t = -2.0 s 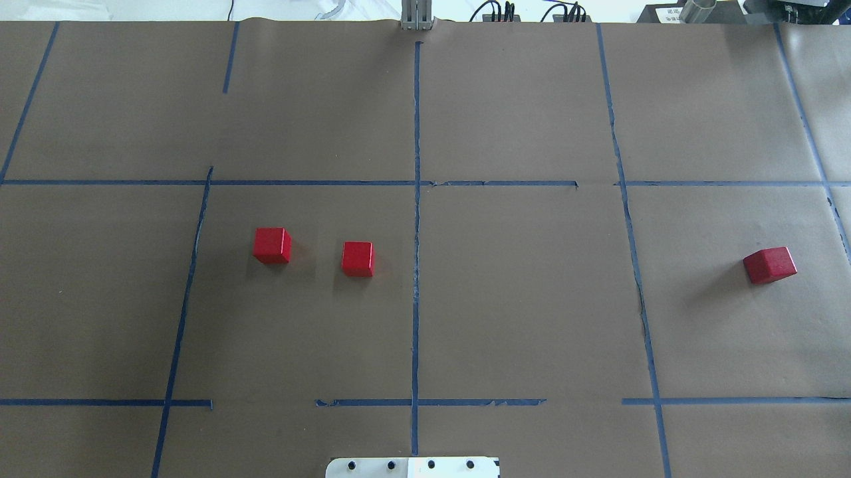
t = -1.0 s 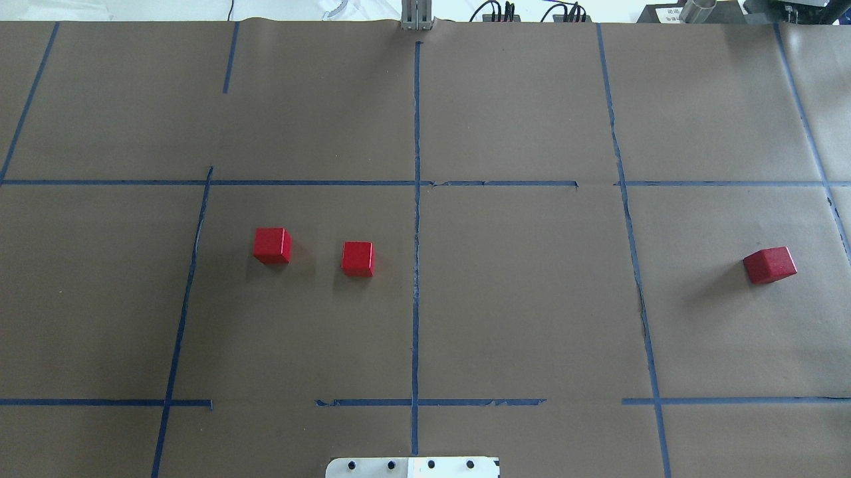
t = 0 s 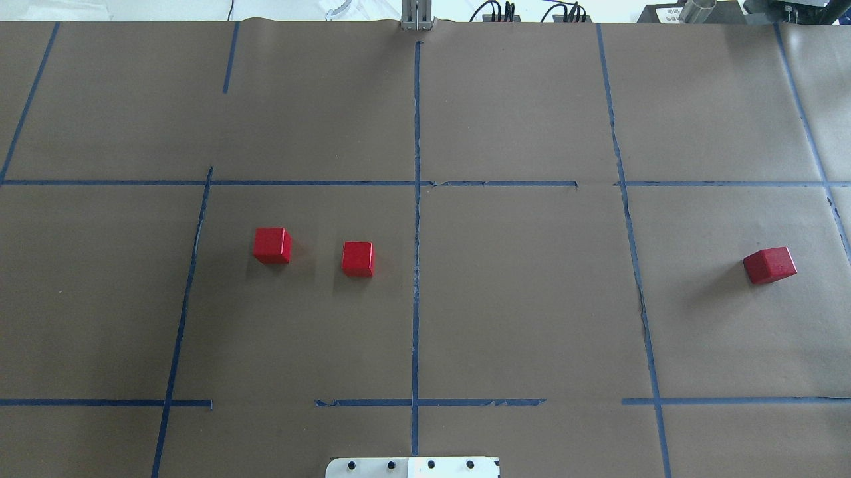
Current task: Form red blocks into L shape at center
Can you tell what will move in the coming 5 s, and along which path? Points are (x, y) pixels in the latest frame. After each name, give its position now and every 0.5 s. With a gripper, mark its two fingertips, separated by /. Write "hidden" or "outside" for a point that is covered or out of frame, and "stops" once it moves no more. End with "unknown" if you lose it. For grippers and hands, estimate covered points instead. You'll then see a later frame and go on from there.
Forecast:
red block: (770, 266) (770, 266) (770, 266) (770, 266) (770, 266) (770, 266) (752, 258) (735, 250) (690, 248) (591, 257) (492, 267)
robot's right gripper: outside (838, 241)/outside (781, 240)/(825, 229) (757, 247)/(802, 234) (762, 255)/(807, 244) (757, 266)/(802, 257) (751, 269)/(790, 261) (753, 267)/(779, 261) (681, 242)/(707, 237) (554, 252)/(582, 252) (450, 274)/(481, 273)

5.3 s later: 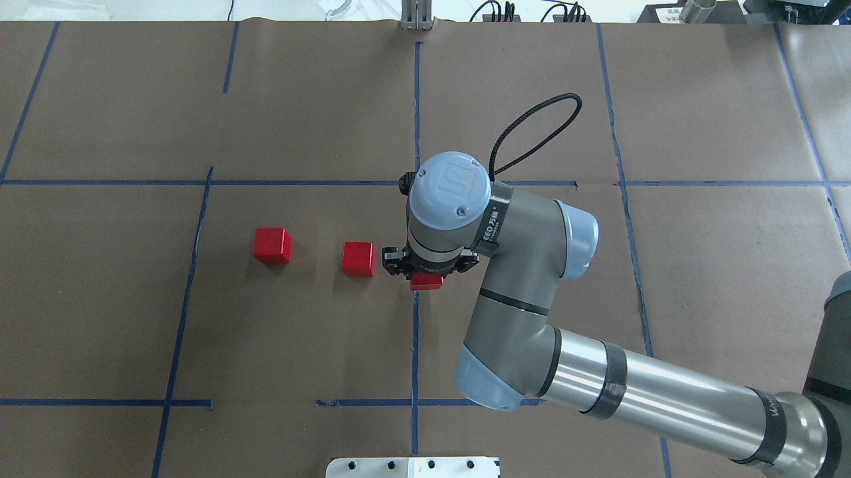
red block: (425, 274) (418, 280) (414, 285) stops
robot's left gripper: outside outside outside outside outside outside outside outside (69, 210)/(117, 215) (222, 225)/(271, 229) (300, 244)/(350, 247)
robot's right gripper: (415, 275)/(445, 274) (399, 281)/(429, 283) (399, 285)/(429, 286) (400, 289)/(429, 290) (401, 291)/(430, 292) (396, 290)/(436, 292) (387, 274)/(438, 277) (427, 234)/(481, 242) (492, 217)/(546, 228) (545, 206)/(599, 218) (574, 205)/(628, 219)

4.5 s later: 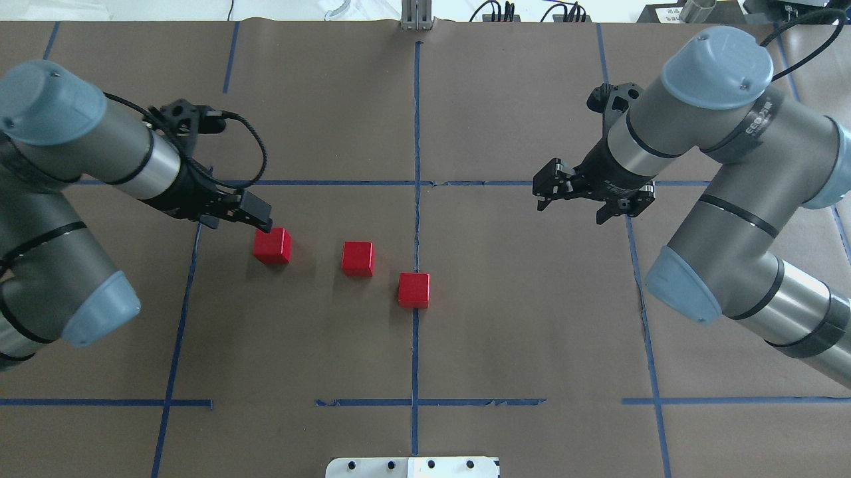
red block: (358, 259) (358, 259) (358, 259) (359, 259) (360, 259) (380, 253) (402, 249) (412, 257) (415, 259) stops
robot's left gripper: (222, 225)/(271, 229) (300, 244)/(350, 247) (322, 257)/(372, 260) (331, 257)/(377, 257) (339, 255)/(376, 253) (352, 252)/(381, 250) (388, 241)/(417, 240) (399, 250)/(428, 249) (400, 253)/(429, 252) (400, 254)/(429, 254) (401, 263)/(429, 263)
robot's right gripper: (545, 206)/(599, 218) (574, 205)/(628, 219) (575, 209)/(629, 222) (573, 212)/(627, 224) (573, 212)/(626, 225) (572, 212)/(626, 225) (568, 215)/(622, 228) stops

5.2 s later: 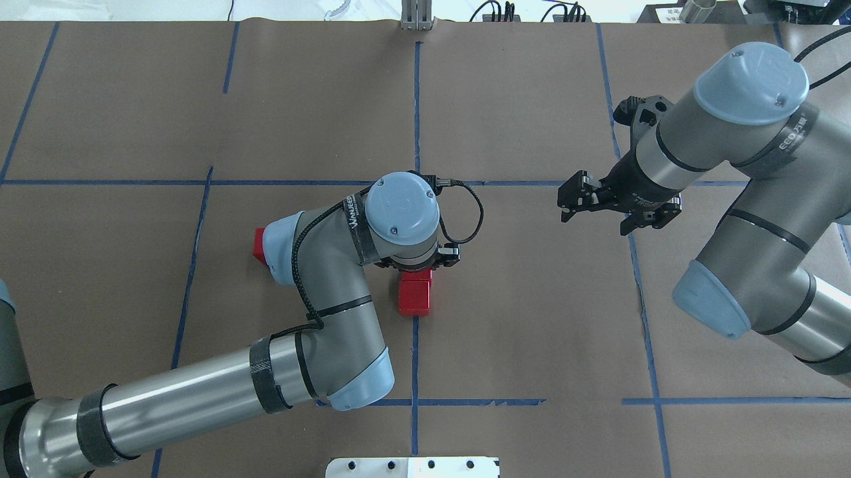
robot's left gripper: (401, 265)/(430, 265) (402, 266)/(431, 265) (401, 265)/(430, 265) (393, 268)/(424, 268) (387, 266)/(438, 266) (368, 247)/(421, 246) (289, 218)/(341, 218) (241, 213)/(293, 211) (236, 224)/(285, 223) (243, 237)/(292, 237) (251, 246)/(293, 246)

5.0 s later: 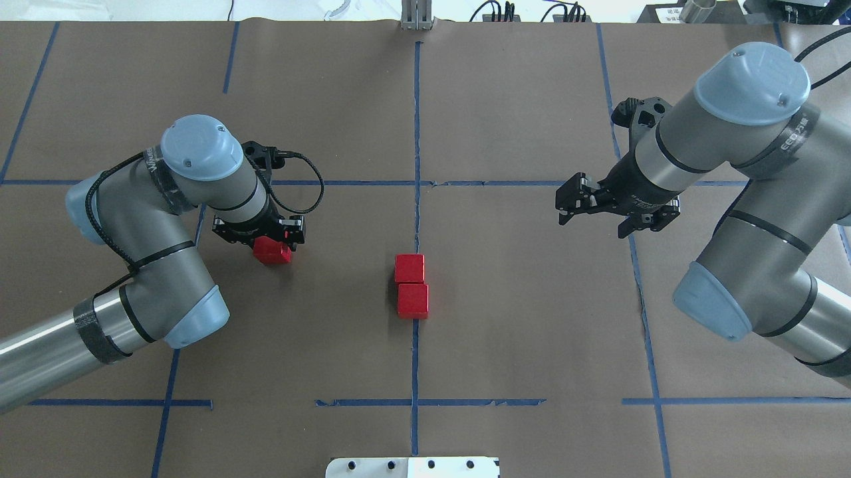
red block: (273, 247) (289, 235) (318, 230) (329, 241) (349, 256) (364, 261) (368, 263) (371, 264) (376, 269) (381, 276) (382, 279)
robot's left gripper: (251, 246)/(293, 246) (268, 239)/(298, 236) (301, 236)/(326, 218) (318, 254)/(332, 227) (340, 275)/(347, 247) (364, 276)/(367, 248) (369, 275)/(369, 247) (371, 278)/(371, 250) (376, 285)/(376, 256) (380, 291)/(379, 263) (382, 293)/(382, 264)

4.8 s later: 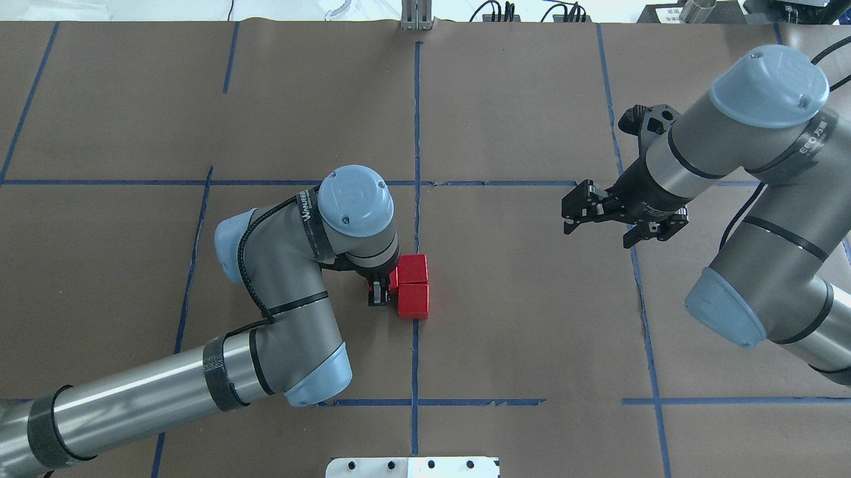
robot's left gripper: (381, 293)/(381, 264) (382, 292)/(382, 264) (382, 298)/(381, 252) (386, 274)/(384, 223) (350, 257)/(365, 204) (253, 250)/(292, 204) (124, 228)/(181, 197) outside/(31, 181) outside outside outside
robot's right gripper: (567, 230)/(621, 242) (567, 230)/(622, 242) (567, 230)/(621, 243) (567, 230)/(621, 243) (594, 225)/(649, 239) (678, 210)/(733, 220) (788, 213)/(844, 217) outside outside outside outside

